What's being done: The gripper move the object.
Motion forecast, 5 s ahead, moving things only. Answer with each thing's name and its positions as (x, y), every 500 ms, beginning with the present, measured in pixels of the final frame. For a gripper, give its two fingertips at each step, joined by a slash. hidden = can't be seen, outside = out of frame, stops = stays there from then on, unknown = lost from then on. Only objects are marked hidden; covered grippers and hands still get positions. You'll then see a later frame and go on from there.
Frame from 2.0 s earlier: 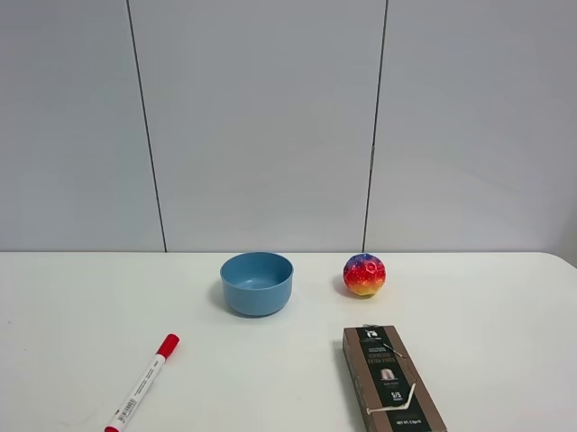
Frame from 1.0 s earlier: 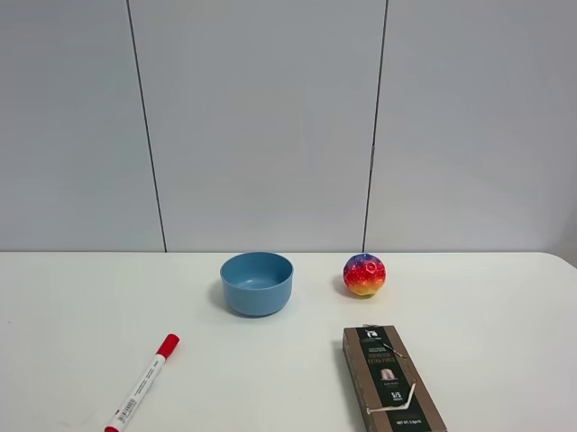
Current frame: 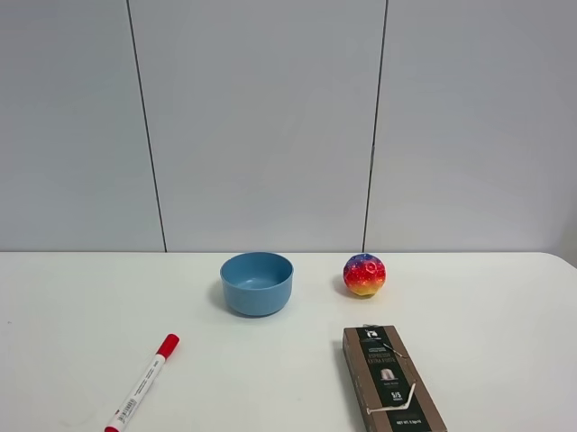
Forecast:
rainbow dimpled ball: (364, 274) (364, 274) (364, 274) (364, 274) (364, 274) (364, 274) (364, 274) (364, 274) (364, 274) (352, 269) (296, 246)
black robot gripper: outside outside (564, 173)/(575, 171) (417, 191)/(489, 190) (374, 229)/(437, 225) (354, 252)/(413, 247) (332, 266)/(390, 258) (335, 287)/(391, 275) (341, 292)/(388, 280) (332, 284)/(375, 272) (270, 265)/(322, 246)

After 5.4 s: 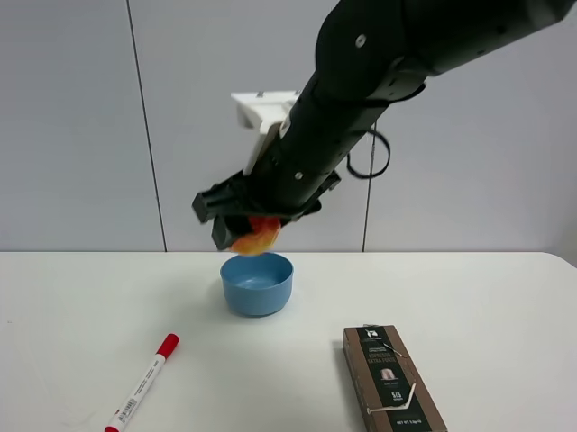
rainbow dimpled ball: (252, 227) (257, 313) (264, 349) (267, 356) (261, 347) (262, 345) stops
black robot gripper: (220, 249)/(280, 226) (227, 339)/(284, 307) (237, 375)/(291, 339) (238, 382)/(294, 343) (234, 377)/(293, 341) (217, 306)/(292, 275) (240, 166)/(322, 144) (356, 110)/(431, 93) outside outside outside

